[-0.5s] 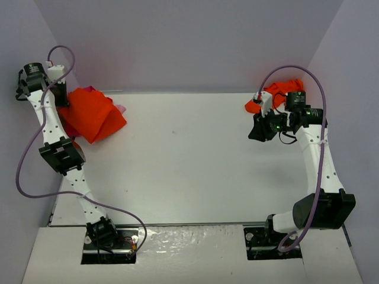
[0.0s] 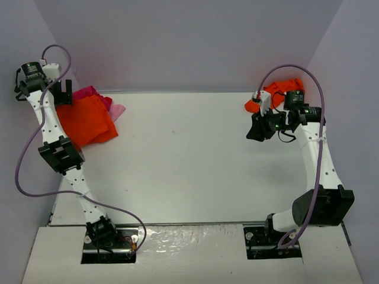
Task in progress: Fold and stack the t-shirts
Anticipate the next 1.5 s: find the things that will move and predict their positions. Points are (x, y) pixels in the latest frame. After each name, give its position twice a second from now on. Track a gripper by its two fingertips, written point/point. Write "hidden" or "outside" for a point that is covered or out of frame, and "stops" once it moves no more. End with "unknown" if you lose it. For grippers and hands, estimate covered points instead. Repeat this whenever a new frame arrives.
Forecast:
robot's left gripper: (50, 105)/(70, 105) (58, 97)/(78, 96) (75, 108)/(94, 111) (99, 136)/(111, 139)
robot's right gripper: (246, 136)/(248, 134) (246, 137)/(249, 134) (246, 140)/(249, 136) (246, 146)/(250, 141)

